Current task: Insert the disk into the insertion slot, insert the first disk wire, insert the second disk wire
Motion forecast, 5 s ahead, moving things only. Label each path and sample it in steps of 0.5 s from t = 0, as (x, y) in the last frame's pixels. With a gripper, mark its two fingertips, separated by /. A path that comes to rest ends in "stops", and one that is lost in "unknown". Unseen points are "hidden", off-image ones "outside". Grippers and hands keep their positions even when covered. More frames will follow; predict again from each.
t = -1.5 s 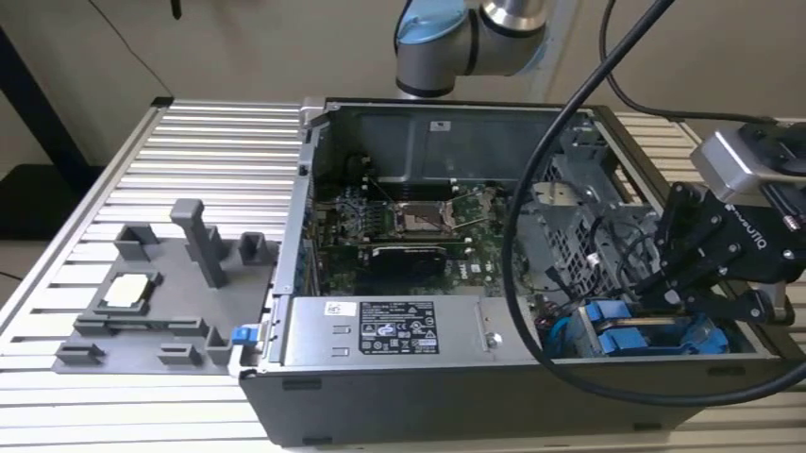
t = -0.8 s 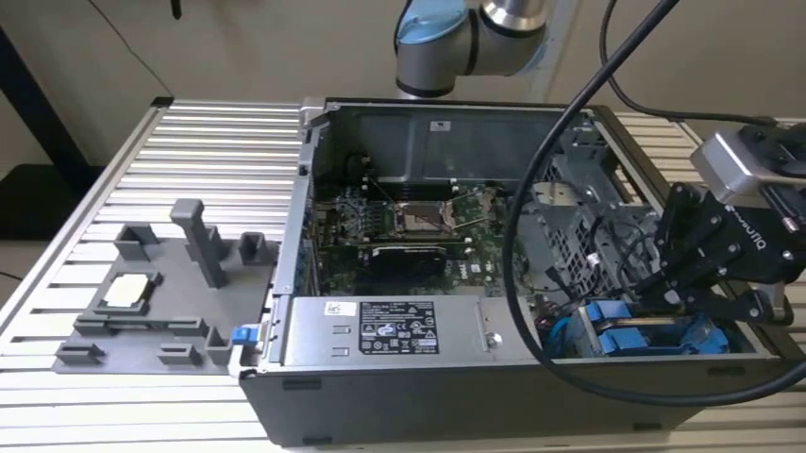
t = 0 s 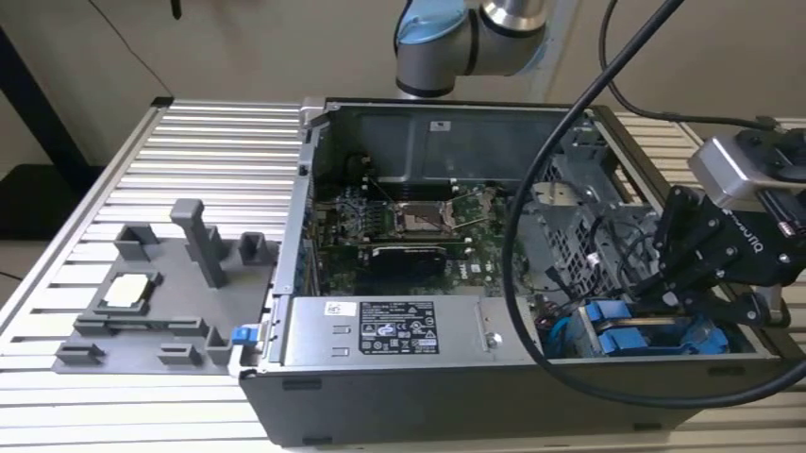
gripper: (645, 293)/(648, 299) (644, 295)/(647, 301) (642, 286)/(651, 305) (650, 275)/(660, 295) (659, 263)/(670, 284) (667, 254)/(679, 274) (671, 256)/(678, 268) (684, 264)/(684, 265) (688, 265)/(688, 265) (696, 266)/(696, 266) (702, 259)/(703, 260)

